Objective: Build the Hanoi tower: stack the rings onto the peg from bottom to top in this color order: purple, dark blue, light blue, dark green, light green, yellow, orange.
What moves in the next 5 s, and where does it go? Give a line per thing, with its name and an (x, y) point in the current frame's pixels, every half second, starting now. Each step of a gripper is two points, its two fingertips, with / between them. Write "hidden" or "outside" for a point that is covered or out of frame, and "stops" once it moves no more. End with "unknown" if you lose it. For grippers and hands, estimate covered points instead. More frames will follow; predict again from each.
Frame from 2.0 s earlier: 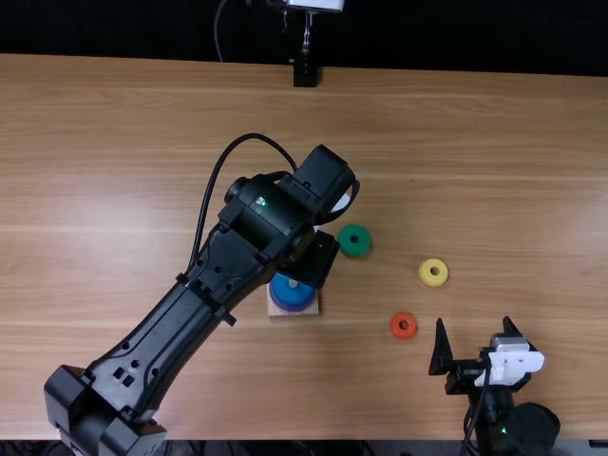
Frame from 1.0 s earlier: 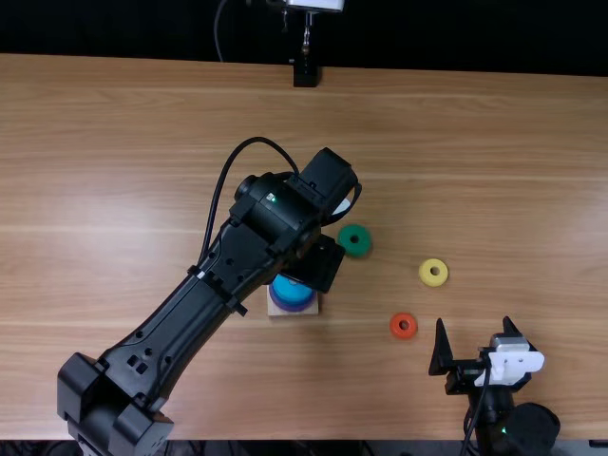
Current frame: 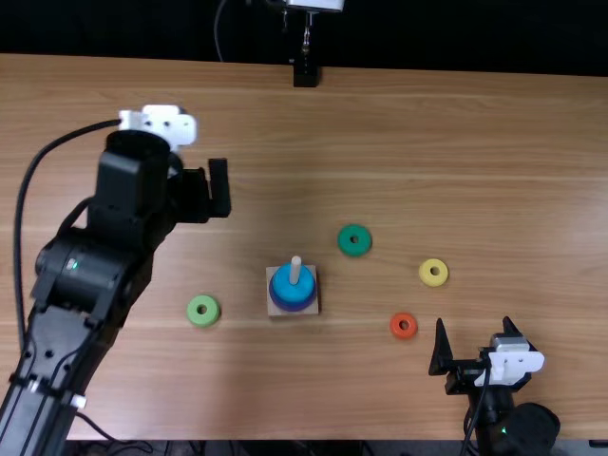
robot's left gripper: (153, 160)/(223, 160) (93, 240)/(160, 231) (94, 311)/(154, 301) (106, 313)/(165, 311) (101, 316)/(163, 317) (101, 322)/(163, 323) stops
robot's right gripper: (439, 320)/(502, 317) (439, 320)/(502, 317) (439, 320)/(502, 317) (439, 320)/(502, 317) (439, 320)/(502, 317) (439, 320)/(502, 317) (439, 320)/(502, 317) (439, 320)/(502, 317) (441, 319)/(504, 316) (461, 304)/(533, 302) (472, 282)/(548, 278)

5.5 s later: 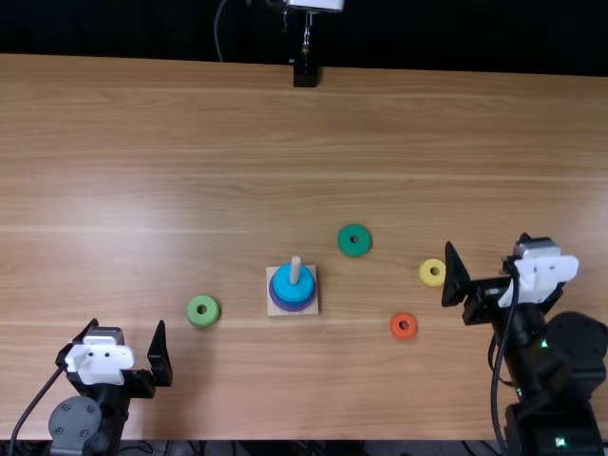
robot's right gripper: (449, 240)/(521, 230) (447, 180)/(516, 178) (364, 193)/(426, 167) (341, 214)/(394, 191) (335, 223)/(385, 204) (337, 234)/(387, 214) (336, 238)/(386, 220) (325, 248)/(373, 229) (323, 250)/(371, 231) (323, 248)/(370, 230) (324, 252)/(368, 234)

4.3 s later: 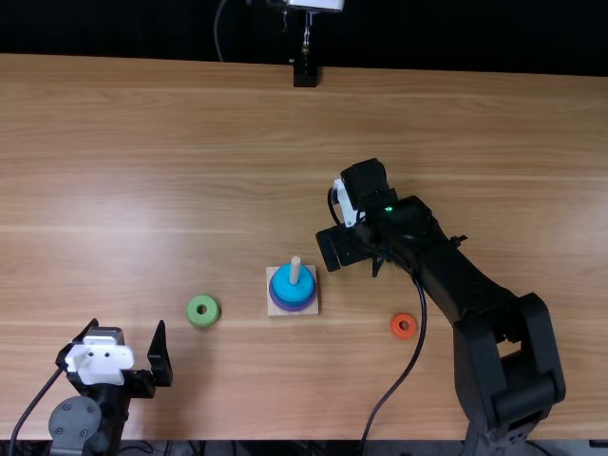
dark green ring: hidden hidden hidden hidden hidden hidden (321, 240) (304, 248) (301, 250) (298, 252) (297, 256)
robot's right gripper: (323, 250)/(371, 231) (323, 250)/(370, 232) (332, 248)/(360, 237) (330, 244)/(360, 232) (341, 230)/(374, 215) (325, 250)/(358, 228) (304, 260)/(336, 235) (290, 267)/(322, 240) (284, 270)/(316, 242) (282, 272)/(313, 244) (283, 277)/(314, 250)

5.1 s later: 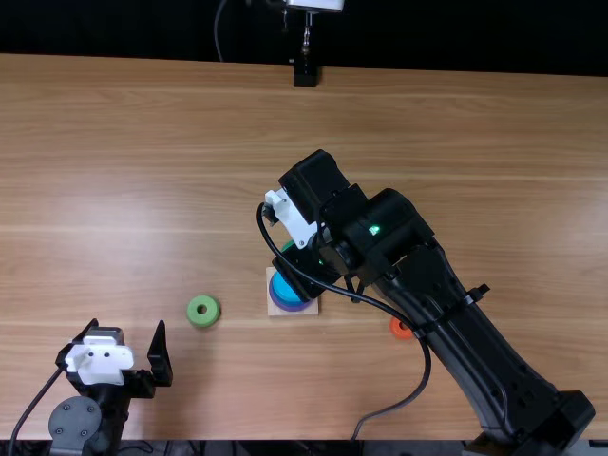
dark green ring: (297, 256) (295, 257) (294, 259) hidden (294, 277) stops
robot's right gripper: (283, 277)/(314, 250) (280, 277)/(310, 251) (279, 279)/(312, 251) (273, 283)/(316, 246) (250, 206)/(307, 183) (383, 113)/(452, 101) (460, 209)/(532, 202) (452, 301)/(521, 296) (448, 310)/(512, 309) (451, 314)/(514, 316) (450, 318)/(513, 320)

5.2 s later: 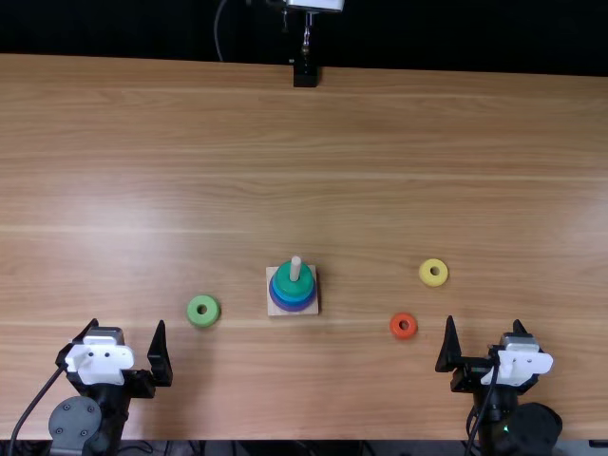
robot's left gripper: (101, 322)/(163, 323) (101, 322)/(163, 323) (96, 323)/(159, 323) (63, 288)/(137, 288) (63, 275)/(137, 274) (74, 246)/(147, 246) (139, 253)/(202, 263) (169, 279)/(227, 298) (166, 283)/(222, 303) (176, 301)/(230, 320) (175, 299)/(229, 316)

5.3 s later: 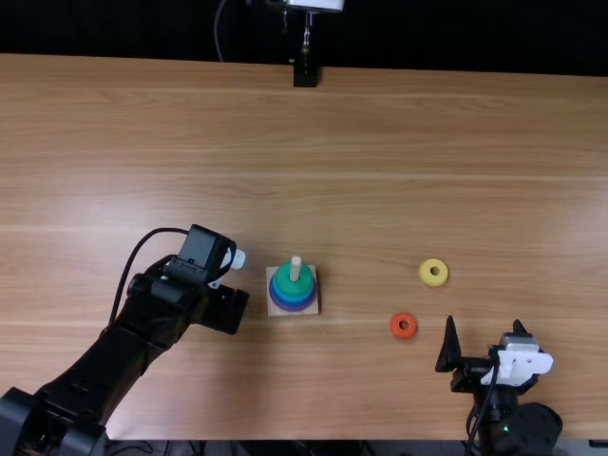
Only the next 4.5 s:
robot's left gripper: (180, 291)/(233, 308) (174, 291)/(227, 307) (170, 303)/(223, 318) (171, 304)/(223, 319) (181, 307)/(212, 316) (171, 286)/(205, 295) (179, 246)/(215, 256) (224, 235)/(261, 247) (257, 237)/(294, 249) (264, 248)/(301, 260)

